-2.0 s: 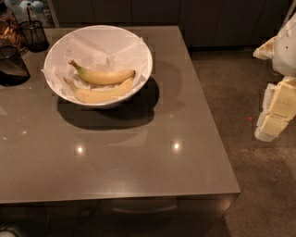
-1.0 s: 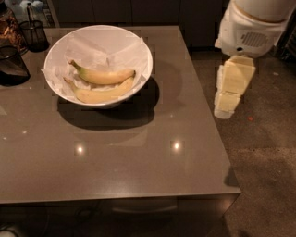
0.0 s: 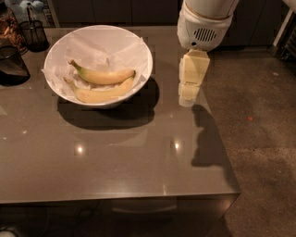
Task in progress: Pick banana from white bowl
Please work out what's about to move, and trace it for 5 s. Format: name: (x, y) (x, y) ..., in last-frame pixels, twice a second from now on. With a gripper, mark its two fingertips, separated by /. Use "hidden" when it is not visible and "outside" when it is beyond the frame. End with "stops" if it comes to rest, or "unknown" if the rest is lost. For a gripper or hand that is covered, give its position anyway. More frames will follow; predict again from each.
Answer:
robot gripper: (186, 104)/(186, 90) (165, 93)/(163, 80) (149, 89)/(147, 75) (137, 84)/(135, 71) (126, 78)/(123, 66) (125, 84)/(122, 70) (124, 89)/(120, 74) (122, 92)/(118, 77) (118, 95)/(115, 79) (113, 97)/(112, 81) (109, 99)/(109, 82)

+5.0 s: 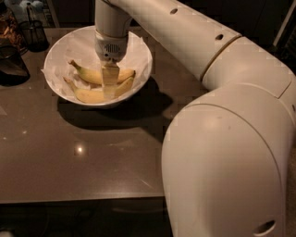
yellow banana: (99, 93) (99, 93) (99, 93) (99, 93) (99, 93) (99, 93) (99, 93) (99, 92) (98, 89) (98, 84) (97, 79)
robot gripper: (109, 99)/(109, 82) (106, 100)/(107, 84) (103, 101)/(104, 85) (102, 102)/(103, 86) (101, 102)/(103, 86) (101, 102)/(103, 87) (102, 103)/(104, 88) (102, 103)/(103, 90) (100, 101)/(102, 88) (98, 99)/(99, 85) (98, 95)/(99, 80)

